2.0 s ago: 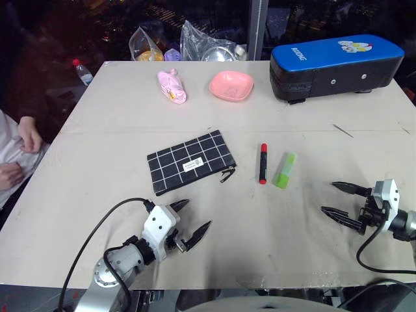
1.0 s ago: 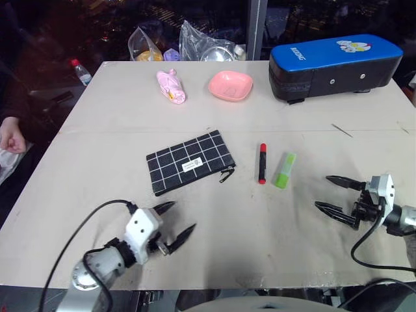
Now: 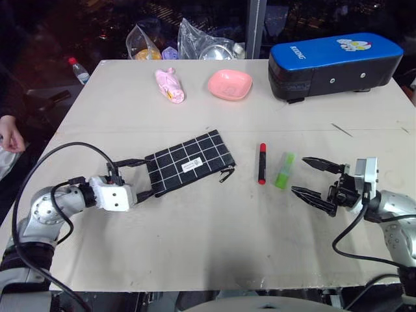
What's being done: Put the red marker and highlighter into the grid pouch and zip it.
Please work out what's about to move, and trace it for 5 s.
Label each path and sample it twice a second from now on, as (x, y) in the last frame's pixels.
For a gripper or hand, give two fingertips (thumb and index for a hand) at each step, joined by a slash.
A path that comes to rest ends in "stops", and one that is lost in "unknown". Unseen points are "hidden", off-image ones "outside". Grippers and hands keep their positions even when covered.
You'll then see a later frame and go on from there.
black grid pouch: (191, 162) (197, 159) (203, 155) (205, 155) (201, 150) (197, 144) (223, 137) (242, 140) stops
left gripper: (150, 160)/(162, 189) (164, 154)/(175, 184) (178, 149)/(187, 178) (194, 146)/(198, 170) (195, 159)/(196, 162) (197, 148)/(200, 151) (212, 141)/(215, 144) (226, 144)/(228, 148) stops
right gripper: (302, 159)/(291, 188) (302, 158)/(291, 188) (303, 158)/(291, 187) (303, 158)/(291, 187) (303, 156)/(291, 185) (305, 158)/(292, 186) (305, 127)/(282, 146) (304, 130)/(281, 143) (299, 125)/(277, 141) (285, 123)/(265, 135) (282, 130)/(280, 133)

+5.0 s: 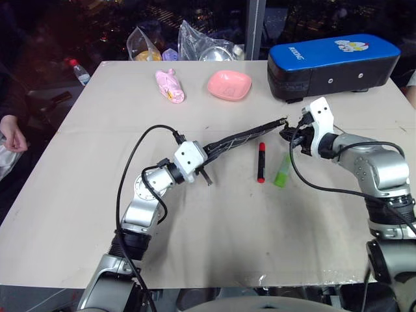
black grid pouch: (242, 142) (244, 141) (245, 141) (246, 142) (250, 145) (247, 149) (246, 152) (247, 150) (239, 142) stops
red and black marker: (263, 163) (263, 163) (263, 163) (263, 163) (263, 163) (263, 163) (264, 163) (273, 165) stops
left gripper: (227, 144)/(229, 147) (227, 144)/(229, 147) (227, 144)/(229, 148) (229, 145)/(232, 148) (231, 146)/(233, 149) (233, 150)/(235, 153) (235, 152)/(236, 155) (231, 148)/(233, 151) (222, 141)/(225, 144) stops
right gripper: (282, 130)/(280, 133) (266, 132)/(264, 135) (250, 135)/(248, 138) (231, 146)/(229, 150) (216, 155)/(215, 158) (229, 160)/(227, 164) (230, 163)/(228, 167) (225, 157)/(224, 161) (257, 128)/(252, 139) (252, 132)/(250, 138) (243, 131)/(241, 149)

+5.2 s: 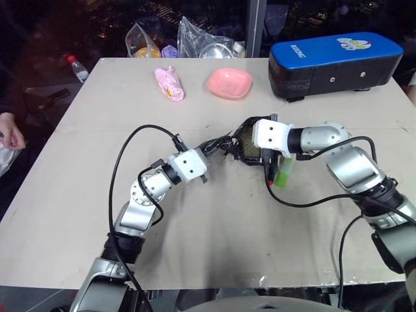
black grid pouch: (242, 142) (237, 137) (227, 128) (225, 125) (226, 125) (225, 127) (225, 129) (232, 129) (238, 129) (244, 132) (245, 136)
red and black marker: (273, 165) (273, 165) (273, 165) (262, 164) (254, 163) (252, 162) (249, 160) (248, 149) (247, 138) (244, 135) (239, 138)
left gripper: (222, 139)/(224, 142) (217, 138)/(220, 141) (209, 132)/(212, 135) (207, 131)/(209, 134) (206, 130)/(209, 133) (206, 132)/(209, 135) (207, 134)/(210, 138) (214, 136)/(217, 139) (221, 138)/(224, 141) (227, 140)/(229, 143) (226, 141)/(229, 144)
right gripper: (239, 129)/(238, 155) (263, 112)/(252, 145) (277, 158)/(258, 176) (270, 170)/(259, 179) (264, 170)/(261, 174) (262, 170)/(258, 175) (258, 167)/(254, 172) (257, 152)/(254, 156) (255, 137)/(254, 141) (251, 130)/(251, 135) (266, 129)/(258, 142)
human hand on the right: (6, 145)/(18, 149) (8, 143)/(20, 147) (7, 144)/(19, 148) (8, 145)/(19, 149) (6, 147)/(18, 150) (3, 150)/(14, 153) (1, 152)/(11, 155) (3, 149)/(14, 153) (6, 147)/(17, 150) (13, 136)/(24, 140) (21, 122)/(31, 127)

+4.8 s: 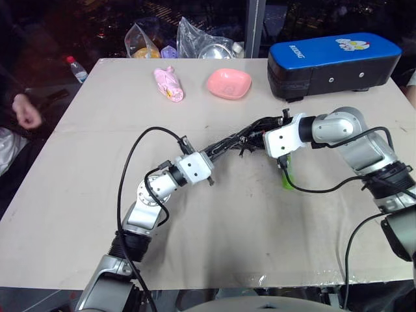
black grid pouch: (247, 136) (242, 135) (242, 136) (244, 136) (249, 137) (256, 138) (262, 138) (263, 134) (260, 130) (257, 127) (258, 127)
green highlighter: (288, 170) (288, 170) (287, 170) (285, 159) (295, 137) (284, 134) (263, 142) hidden hidden hidden hidden
left gripper: (229, 140)/(231, 144) (222, 141)/(224, 144) (222, 141)/(224, 144) (224, 141)/(227, 145) (230, 142)/(232, 145) (239, 144)/(242, 147) (247, 144)/(249, 147) (247, 141)/(250, 144) (243, 138)/(246, 141) (239, 135)/(242, 138) (239, 135)/(242, 138)
right gripper: (246, 135)/(246, 139) (297, 120)/(275, 146) (292, 161)/(276, 174) (295, 164)/(288, 173) (310, 132)/(308, 147) (289, 126)/(290, 141) (269, 132)/(271, 146) (265, 124)/(262, 149) (260, 128)/(251, 146) (254, 131)/(240, 143) (252, 133)/(249, 136)
human hand on the left: outside (9, 172)/(8, 178) (12, 165)/(18, 171) (14, 163)/(23, 168) (13, 163)/(21, 168) (10, 165)/(11, 170) outside outside outside outside outside
human hand on the right: (21, 122)/(31, 127) outside outside outside outside (32, 99)/(39, 107) (9, 150)/(17, 154) (5, 166)/(12, 169) (4, 172)/(9, 173) (2, 179)/(6, 177) (2, 169)/(10, 172)

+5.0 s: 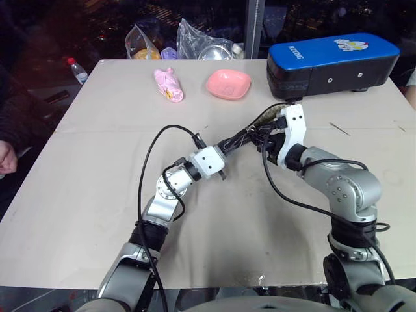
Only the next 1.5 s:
black grid pouch: (258, 127) (257, 136) (247, 142) (235, 151)
left gripper: (239, 135)/(242, 138) (238, 138)/(240, 142) (226, 148)/(233, 160) (211, 160)/(223, 182)
right gripper: (252, 133)/(249, 136) (300, 120)/(298, 123) (317, 131)/(308, 139) (330, 151)/(310, 166)
human hand on the right: (2, 169)/(10, 172) (5, 157)/(11, 164) stops

